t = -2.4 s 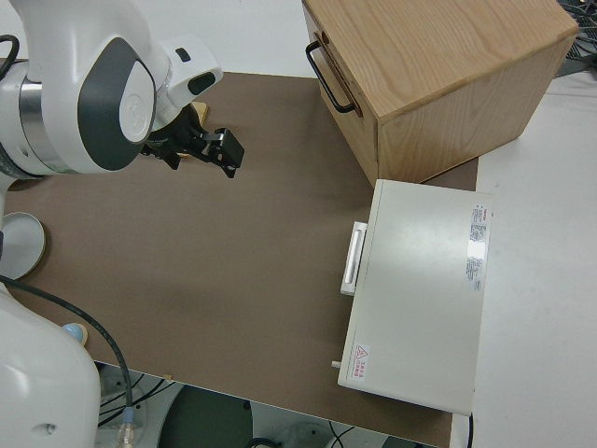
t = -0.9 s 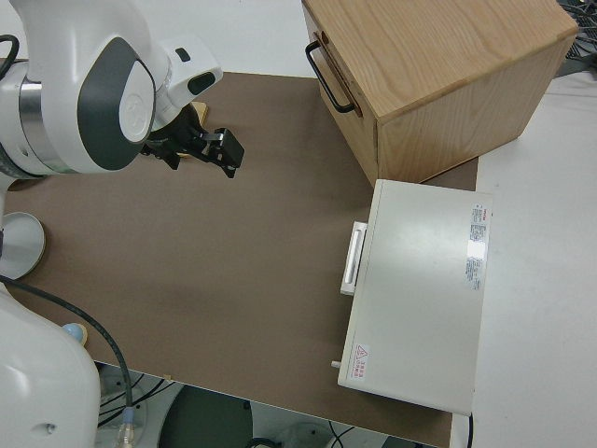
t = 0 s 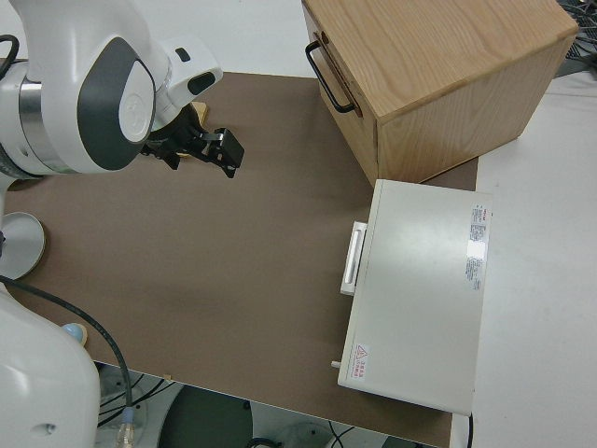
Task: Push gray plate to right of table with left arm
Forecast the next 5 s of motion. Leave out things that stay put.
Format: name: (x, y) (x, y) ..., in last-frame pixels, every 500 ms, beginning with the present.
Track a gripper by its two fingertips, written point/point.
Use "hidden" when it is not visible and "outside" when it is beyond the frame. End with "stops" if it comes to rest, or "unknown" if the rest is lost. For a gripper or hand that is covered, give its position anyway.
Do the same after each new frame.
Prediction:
gray plate: (14, 245) (23, 245) (32, 245) (59, 250) (98, 259) (137, 268) (166, 267) (189, 262) (197, 260) stops
left gripper: outside outside (13, 243)/(10, 246) (35, 250)/(33, 253) (73, 261)/(70, 265) (110, 272)/(108, 277) (137, 273)/(136, 278) (160, 269)/(158, 274) (162, 262)/(146, 271) (156, 257)/(126, 270) outside

